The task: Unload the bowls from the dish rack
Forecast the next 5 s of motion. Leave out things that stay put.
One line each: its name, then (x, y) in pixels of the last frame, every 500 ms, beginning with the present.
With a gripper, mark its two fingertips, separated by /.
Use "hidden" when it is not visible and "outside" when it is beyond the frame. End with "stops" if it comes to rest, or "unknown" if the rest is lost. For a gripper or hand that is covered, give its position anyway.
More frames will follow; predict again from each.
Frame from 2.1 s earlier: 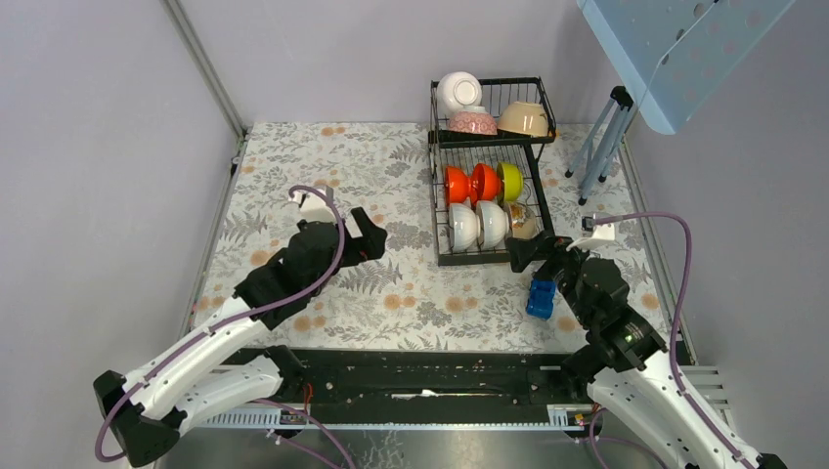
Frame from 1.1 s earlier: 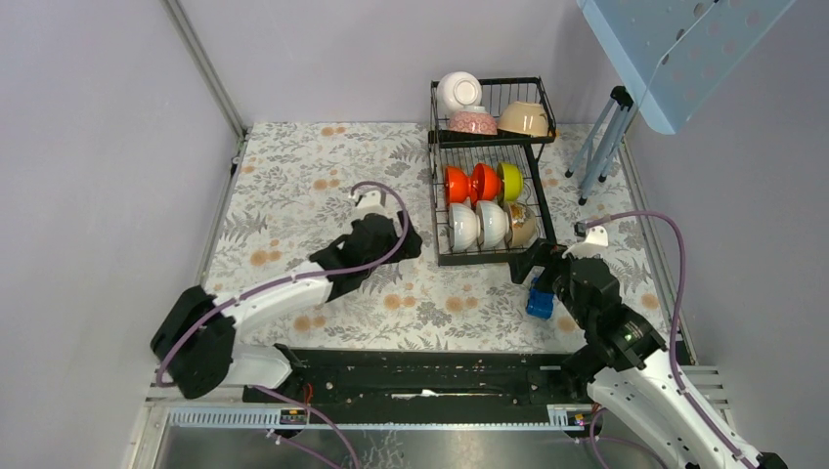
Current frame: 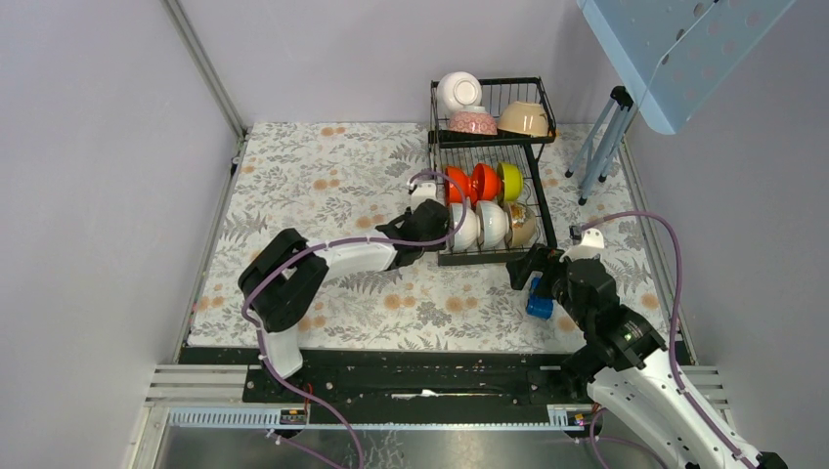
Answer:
black wire dish rack: (492, 172) (488, 173) (471, 185) (459, 196) stops
small beige patterned bowl: (519, 224) (512, 227) (496, 241) (485, 253) stops
white bowl: (492, 224) (484, 225) (467, 239) (455, 251) stops
robot's left gripper: (428, 235)/(440, 235) (430, 232)/(430, 232) (412, 245)/(412, 245) (389, 261)/(401, 259) (363, 256)/(397, 248) (335, 242)/(370, 234) (332, 227)/(368, 217) (397, 256)/(427, 255) (432, 264)/(455, 262) (459, 265)/(478, 265) (467, 262)/(485, 262)
robot's right gripper: (508, 264)/(542, 268) (509, 264)/(543, 268) (506, 264)/(540, 269) (490, 266)/(523, 269) (488, 257)/(518, 255) (430, 245)/(466, 230) (473, 236)/(511, 233) (500, 258)/(532, 266) (501, 265)/(528, 271) stops

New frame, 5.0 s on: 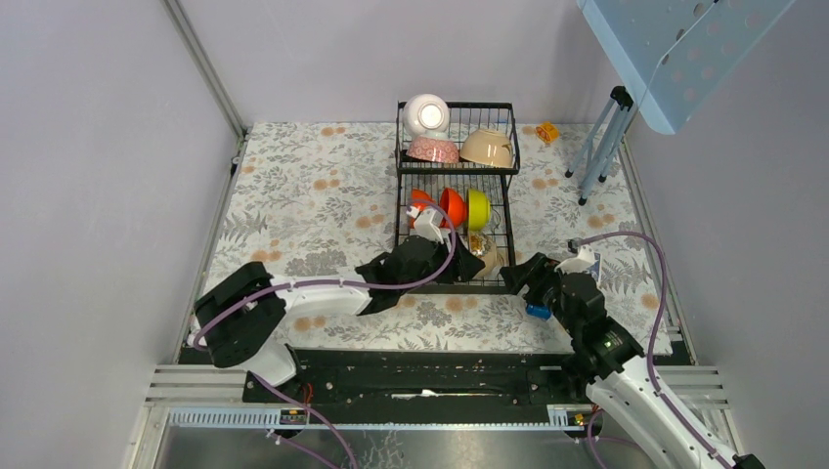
robot's left gripper: (466, 263)/(484, 262) (471, 264)/(487, 264) (477, 263)/(487, 263) (479, 262)/(487, 263) (483, 260)/(491, 261) (486, 257)/(489, 258) stops

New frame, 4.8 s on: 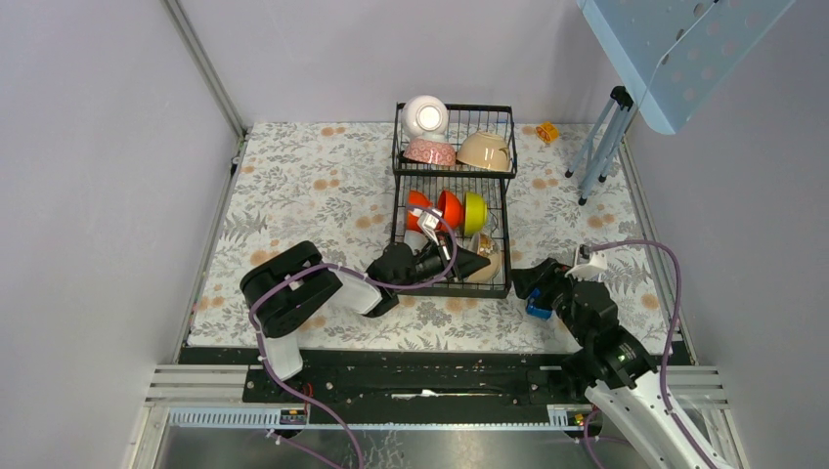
small beige patterned bowl: (483, 258) (484, 249) (459, 256) (419, 294) (409, 324) (411, 336) (413, 341) (413, 343) (424, 344) (438, 342) (441, 335)
robot's left gripper: (489, 258)/(490, 258) (491, 255)/(491, 255) (472, 262)/(473, 263) (429, 320)/(431, 322) (421, 351)/(422, 354) (416, 367)/(416, 369) (419, 372)/(419, 374) (420, 374)/(420, 376) (422, 358)/(426, 380) (387, 302)/(419, 336) (383, 316)/(420, 319)
robot's right gripper: (511, 271)/(533, 277) (519, 262)/(542, 266) (517, 255)/(542, 253) (486, 240)/(510, 236) (443, 299)/(466, 282) (432, 337)/(451, 319) (426, 332)/(441, 321) (427, 332)/(437, 324) (435, 329)/(436, 329) (459, 323)/(459, 323) (468, 314)/(468, 314)

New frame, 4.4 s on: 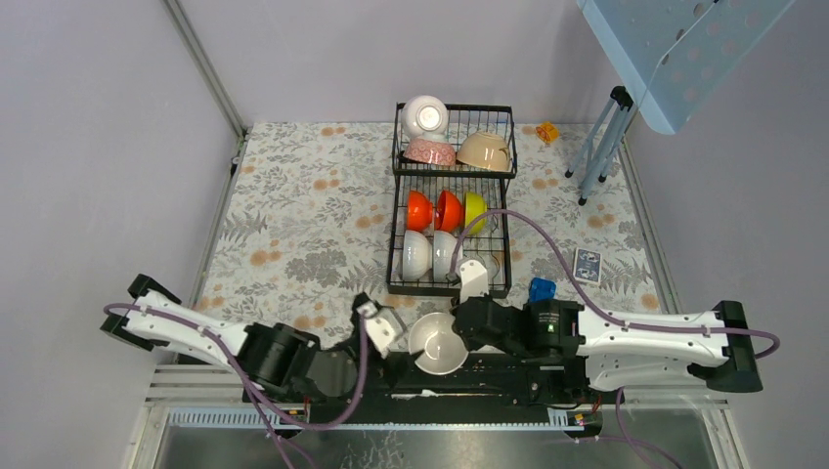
small beige patterned bowl: (438, 343) (441, 336) (444, 329) (447, 321) (446, 323) (446, 325) (444, 326) (443, 326) (442, 326) (419, 266) (357, 186)
robot's left gripper: (395, 310)/(423, 348) (382, 312)/(417, 318) (381, 308)/(410, 300) (403, 314)/(426, 309) (411, 318)/(429, 316) (417, 319)/(428, 318) (421, 322)/(422, 322) (421, 323)/(422, 323) (421, 323)/(422, 323) (392, 264)/(393, 263) (331, 191)/(332, 190)
robot's right gripper: (456, 325)/(456, 325) (468, 316)/(468, 316) (466, 308)/(467, 308) (469, 311)/(470, 311) (468, 314)/(468, 314) (467, 315)/(468, 315) (467, 317)/(467, 317) (461, 318)/(469, 316) (442, 316)/(476, 307) (457, 313)/(487, 295) (449, 327)/(480, 307)

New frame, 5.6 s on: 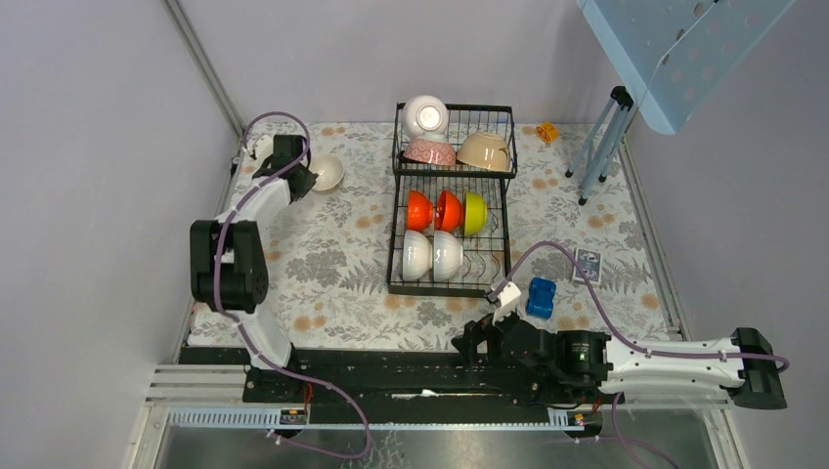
robot's left gripper: (306, 184)/(307, 183) (305, 172)/(305, 171) (307, 175)/(307, 174) (307, 177)/(308, 177) (307, 178)/(312, 172) (305, 181)/(321, 160) (306, 168)/(333, 146) (335, 221)/(366, 209) (392, 250)/(422, 251) (412, 246)/(439, 245) (424, 258)/(448, 255)
robot's right gripper: (452, 340)/(480, 321) (451, 341)/(479, 324) (452, 340)/(480, 326) (454, 340)/(481, 327) (456, 340)/(484, 328) (457, 341)/(485, 329) (451, 327)/(480, 310) (447, 247)/(484, 240) (483, 268)/(516, 267) (476, 263)/(504, 265) (470, 270)/(496, 272)

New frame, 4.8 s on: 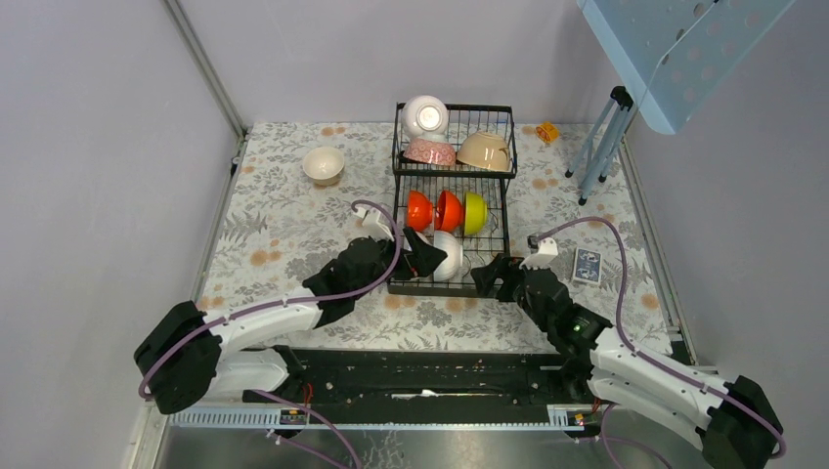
white bowl: (447, 257) (447, 257) (447, 257) (449, 257) (449, 257) (450, 257) (452, 258) (453, 260) (458, 261) (468, 261) (472, 256)
robot's left gripper: (421, 254)/(445, 252) (428, 260)/(449, 256) (436, 261)/(451, 258) (443, 261)/(452, 259) (448, 262)/(455, 261) (453, 258)/(457, 258) (455, 258)/(458, 257) (462, 258)/(462, 258) (465, 260)/(465, 260) (474, 258)/(474, 258) (478, 252)/(478, 252)
robot's right gripper: (473, 269)/(499, 271) (470, 258)/(491, 262) (471, 254)/(487, 260) (469, 253)/(483, 259) (468, 252)/(480, 259) (464, 255)/(473, 261) (468, 254)/(477, 258) (480, 261)/(495, 263) (483, 268)/(499, 270) (485, 268)/(500, 268) (492, 272)/(505, 264)

